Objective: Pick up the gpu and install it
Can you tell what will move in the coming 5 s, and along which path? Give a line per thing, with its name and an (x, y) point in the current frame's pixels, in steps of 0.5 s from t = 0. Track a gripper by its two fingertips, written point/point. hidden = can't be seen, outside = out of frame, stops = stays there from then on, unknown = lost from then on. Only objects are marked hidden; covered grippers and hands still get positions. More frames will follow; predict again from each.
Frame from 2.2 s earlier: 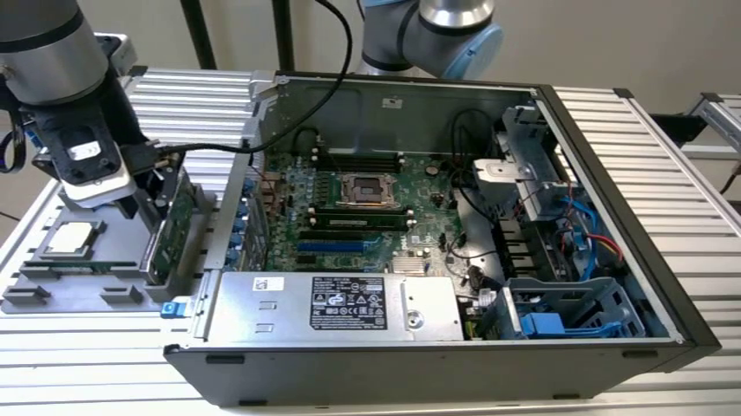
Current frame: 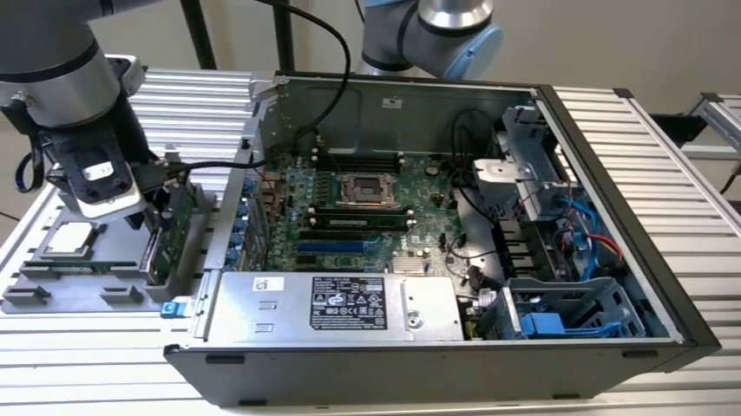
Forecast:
gripper: (185, 221)/(109, 219) (185, 224)/(110, 222) (186, 226)/(112, 224) (187, 228)/(113, 226) (188, 230)/(114, 228) (189, 232)/(116, 230) (189, 234)/(117, 232) (190, 234)/(117, 232) (190, 234)/(117, 232) (157, 239)/(157, 239) (157, 239)/(157, 239)

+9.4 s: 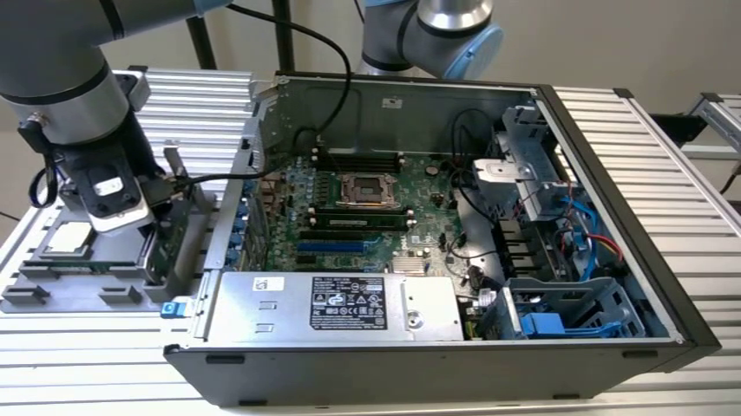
green graphics card: (169, 225) (168, 223) (167, 222) (167, 222) (165, 220) (163, 218) (163, 217) (162, 216) (161, 215) stops
gripper: (155, 235)/(155, 235) (154, 233)/(154, 233) (154, 233)/(154, 233) (154, 233)/(154, 233) (153, 231)/(153, 231) (152, 228)/(152, 228) (151, 228)/(151, 228) (151, 227)/(151, 227) (151, 227)/(151, 227) (150, 225)/(150, 225) (148, 222)/(148, 222)

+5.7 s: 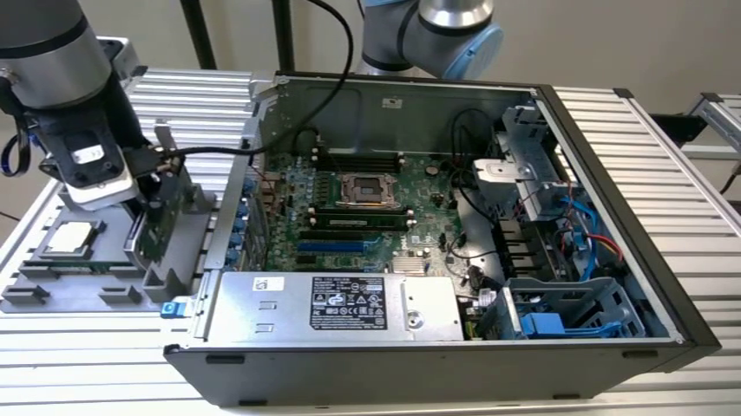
green graphics card: (155, 207) (154, 204) (152, 201) (150, 197) (148, 194) (147, 191) (145, 189) (144, 186) (143, 184) (141, 181) (140, 178)
gripper: (146, 217)/(146, 217) (144, 214)/(144, 214) (142, 210)/(142, 210) (140, 206)/(140, 206) (138, 203)/(138, 203) (136, 199)/(136, 199) (135, 196)/(135, 196) (134, 193)/(134, 193) (133, 191)/(133, 191) (132, 188)/(132, 188) (130, 185)/(130, 185)

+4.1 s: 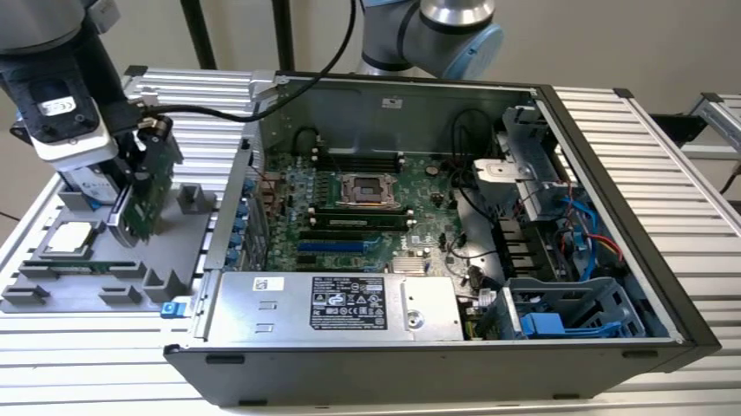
green graphics card: (142, 184) (141, 181) (140, 177) (138, 174) (137, 171) (135, 167) (133, 162) (131, 158) (129, 153) (127, 148) (125, 144)
gripper: (133, 190)/(133, 190) (131, 188)/(131, 188) (130, 185)/(130, 185) (128, 181)/(128, 181) (127, 177)/(127, 177) (124, 172)/(124, 172) (122, 168)/(122, 168) (120, 164)/(120, 164) (118, 159)/(118, 159) (116, 155)/(116, 155) (114, 150)/(114, 150)

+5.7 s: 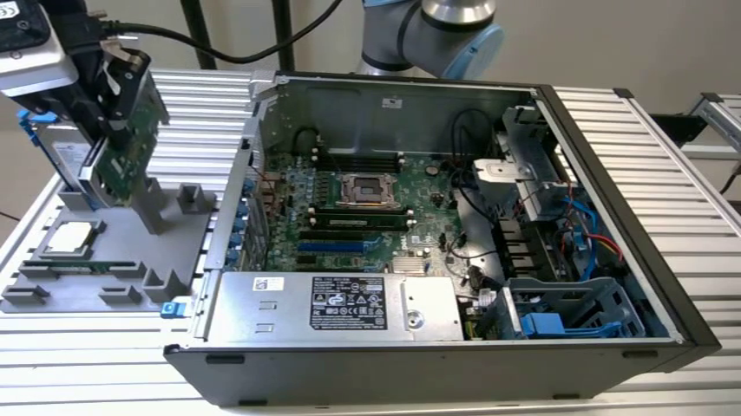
green graphics card: (122, 138) (120, 133) (118, 129) (117, 125) (115, 122) (113, 120) (114, 120) (116, 120) (121, 121) (126, 122) (132, 123)
gripper: (110, 143)/(110, 143) (108, 139)/(108, 139) (106, 135)/(106, 135) (104, 131)/(104, 131) (102, 126)/(102, 126) (101, 124)/(101, 124) (101, 124)/(101, 124) (105, 124)/(105, 124) (111, 124)/(111, 124) (116, 125)/(116, 125) (121, 125)/(121, 125)

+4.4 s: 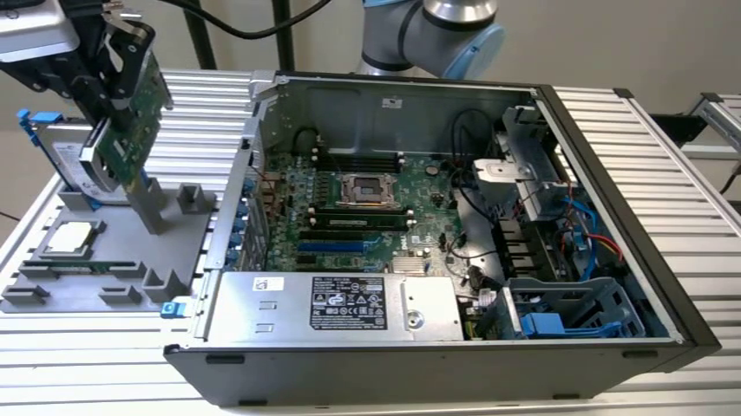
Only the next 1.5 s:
green graphics card: (125, 121) (131, 122) (137, 123) (142, 124)
gripper: (115, 125)/(115, 125) (120, 125)/(120, 125) (125, 125)/(125, 125) (131, 125)/(131, 125)

